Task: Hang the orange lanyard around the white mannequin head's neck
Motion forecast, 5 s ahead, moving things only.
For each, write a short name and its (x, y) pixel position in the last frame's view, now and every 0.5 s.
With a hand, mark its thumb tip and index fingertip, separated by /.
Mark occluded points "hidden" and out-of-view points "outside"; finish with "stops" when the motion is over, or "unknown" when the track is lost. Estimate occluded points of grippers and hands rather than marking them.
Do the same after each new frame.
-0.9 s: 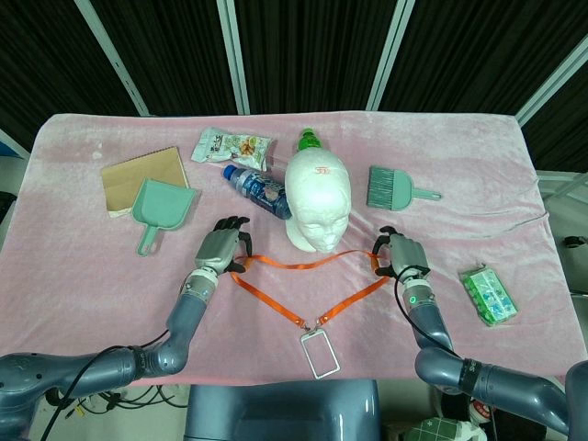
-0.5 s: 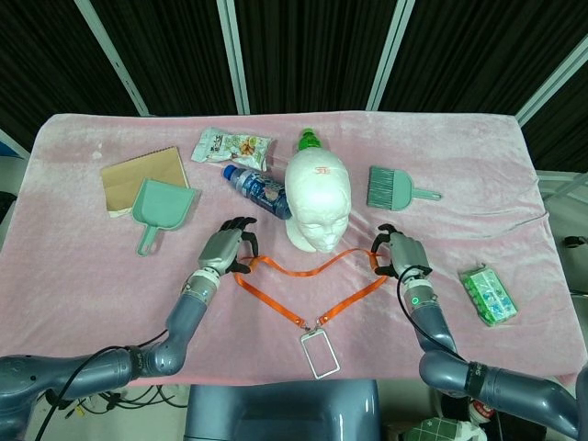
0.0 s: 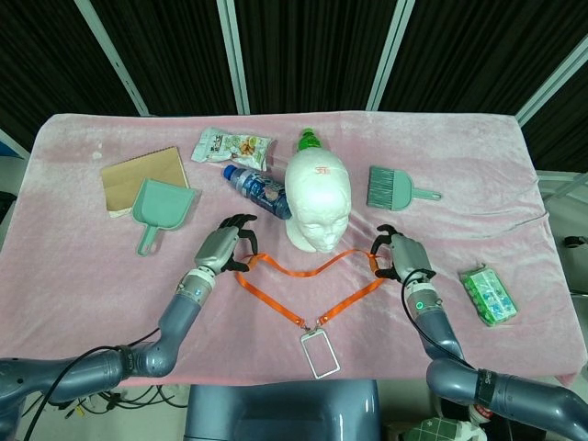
orange lanyard with badge holder: (312, 301) (318, 306) (323, 291) (319, 246) (322, 224) (321, 202) (318, 192) (313, 197) (310, 209) (310, 216) (309, 217)
left robot hand: (257, 256)/(255, 255) (262, 269)/(260, 266) (263, 253)/(262, 250) (253, 211)/(252, 208) (258, 188)/(257, 184) (253, 167)/(250, 164) (241, 156)/(237, 153) (239, 167)/(234, 162) (255, 187)/(244, 163) (244, 193)/(227, 145) (186, 220)/(170, 167)
right robot hand: (370, 256)/(372, 255) (387, 263)/(388, 260) (398, 246)/(398, 243) (390, 216)/(390, 214) (390, 180)/(390, 177) (391, 151)/(392, 148) (390, 142)/(391, 140) (385, 151)/(385, 148) (372, 160)/(375, 147) (383, 177)/(394, 130) (450, 216)/(450, 186)

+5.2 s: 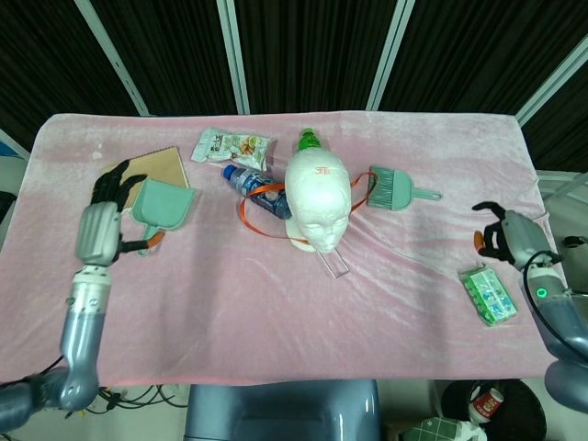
orange lanyard with badge holder: (309, 217) (309, 217) (309, 217) (309, 217) (309, 217) (309, 218) (310, 224) (313, 235) (315, 243) stops
left robot hand: (164, 232)/(147, 176) (84, 293)/(61, 239) (84, 305)/(62, 251) (79, 301)/(55, 248) (76, 300)/(50, 247) (74, 299)/(47, 246) stops
right robot hand: (477, 232)/(472, 209) (441, 280)/(432, 255) (376, 285)/(365, 260) (351, 283)/(341, 261) (341, 284)/(331, 272) (336, 285)/(327, 287) (337, 291)/(332, 300) (342, 309)/(336, 319) (340, 324)/(334, 330) (340, 332)/(332, 315) (350, 322)/(340, 287)

